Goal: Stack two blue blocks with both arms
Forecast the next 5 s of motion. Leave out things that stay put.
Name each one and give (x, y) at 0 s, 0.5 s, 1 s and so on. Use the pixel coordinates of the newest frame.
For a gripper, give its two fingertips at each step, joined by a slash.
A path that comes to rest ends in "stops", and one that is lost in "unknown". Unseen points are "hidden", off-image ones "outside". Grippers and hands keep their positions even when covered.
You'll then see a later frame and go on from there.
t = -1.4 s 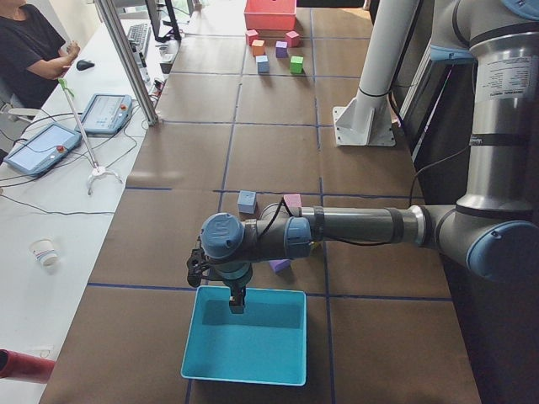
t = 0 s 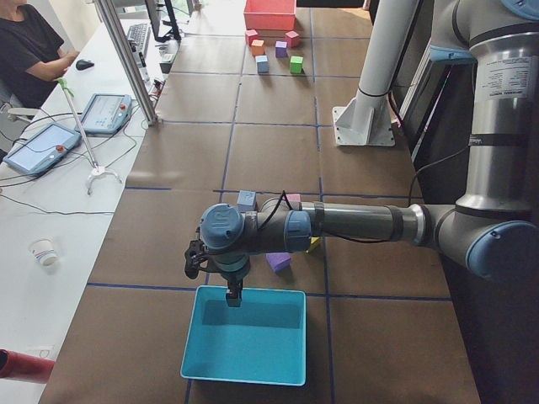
light blue block: (262, 64) (262, 64) (262, 64) (262, 64) (261, 63) (259, 62) (257, 70) (255, 89) (260, 108) (264, 117) (266, 119)
robot's left gripper: (239, 299)/(243, 267) (238, 295)/(242, 264) (236, 293)/(240, 261) (235, 290)/(239, 258) (234, 289)/(239, 257) (235, 288)/(239, 256) (235, 288)/(239, 256) (236, 288)/(240, 256) (237, 290)/(241, 258) stops
robot's right gripper: outside (254, 16)/(254, 11) (256, 43)/(255, 37) (259, 59)/(258, 51) (262, 67)/(260, 59) (262, 68)/(261, 62) (254, 66)/(253, 61) (254, 92)/(254, 85) (260, 117)/(261, 110) (265, 122)/(267, 114) (266, 122)/(267, 114)

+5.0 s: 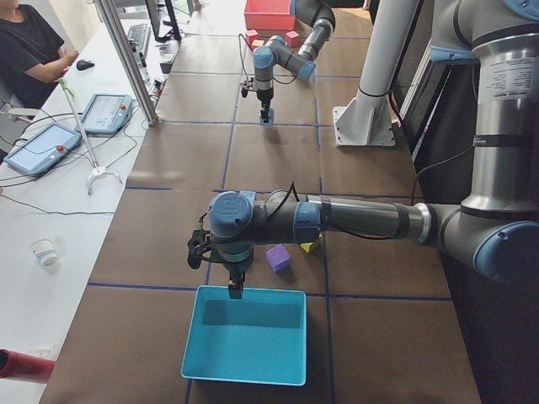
light blue block: (247, 202) (247, 202) (247, 202) (247, 202) (247, 202) (247, 202) (247, 202) (247, 197) (246, 183) (246, 169) (248, 133)
robot's left gripper: (240, 291)/(243, 259) (238, 289)/(242, 257) (231, 255)/(239, 225) (236, 198)/(244, 174) (234, 194)/(241, 173) (236, 207)/(242, 188) (241, 206)/(246, 188) (242, 209)/(247, 192) (245, 209)/(248, 197) (244, 185)/(246, 174) (245, 137)/(246, 127)
robot's right gripper: (266, 122)/(267, 114) (262, 122)/(264, 110) (247, 97)/(252, 86) (238, 62)/(241, 52) (231, 31)/(232, 21) (233, 17)/(232, 8) (234, 16)/(234, 8) (234, 16)/(234, 8) (234, 16)/(234, 7) (237, 15)/(237, 7) (250, 13)/(249, 6)

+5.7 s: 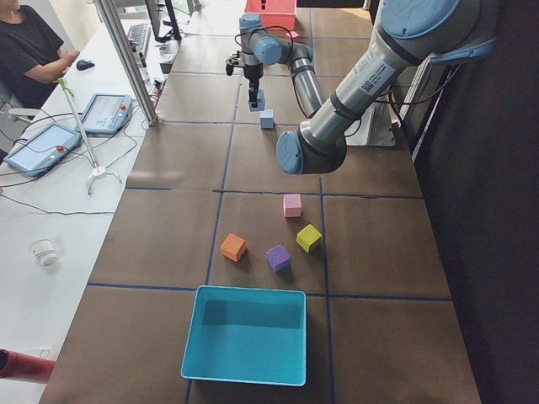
light blue block: (257, 100) (261, 102) (264, 104) stops
robot's left gripper: (254, 107)/(256, 99) (259, 108)/(260, 100) (263, 110)/(264, 102) (264, 112)/(265, 104) (263, 112)/(265, 100) (261, 105)/(263, 92) (261, 105)/(265, 92) (243, 137)/(252, 123) (226, 201)/(238, 180) (226, 293)/(238, 264) (236, 319)/(244, 287)

